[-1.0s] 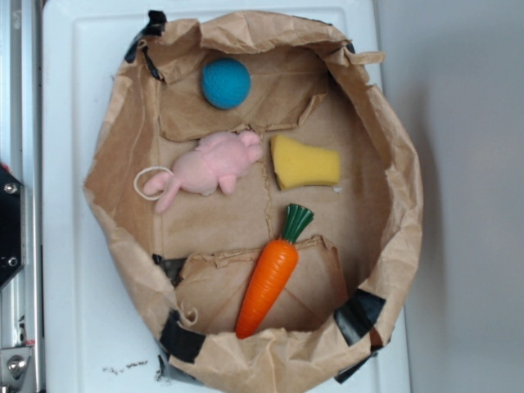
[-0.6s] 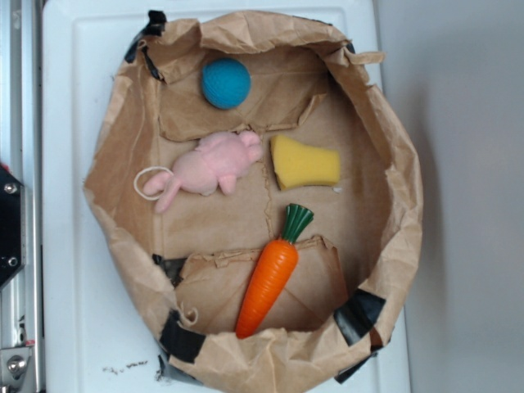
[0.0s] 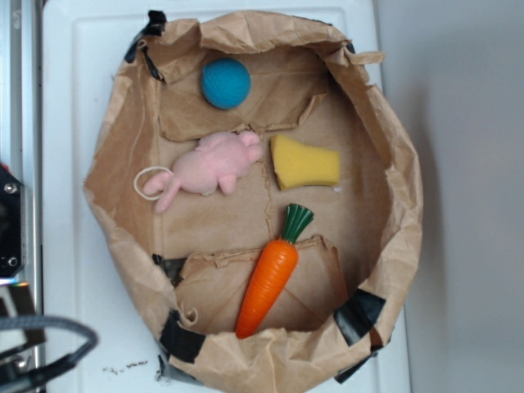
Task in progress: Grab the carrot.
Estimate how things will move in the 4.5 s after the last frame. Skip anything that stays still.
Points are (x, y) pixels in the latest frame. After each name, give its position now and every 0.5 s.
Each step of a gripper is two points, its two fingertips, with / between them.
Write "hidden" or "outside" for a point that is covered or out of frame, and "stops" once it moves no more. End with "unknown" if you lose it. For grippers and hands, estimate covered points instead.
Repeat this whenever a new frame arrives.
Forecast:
orange toy carrot: (271, 273) (271, 273) (271, 273) (271, 273) (271, 273) (271, 273) (271, 273) hidden hidden (296, 269)
black robot gripper: outside (66, 229)/(25, 252) (111, 217)/(65, 242) (139, 222)/(90, 239) (282, 246)/(213, 229) (323, 243)/(258, 213) (317, 250)/(254, 219) (307, 257)/(254, 231) (301, 264)/(262, 244) (324, 259)/(284, 239)

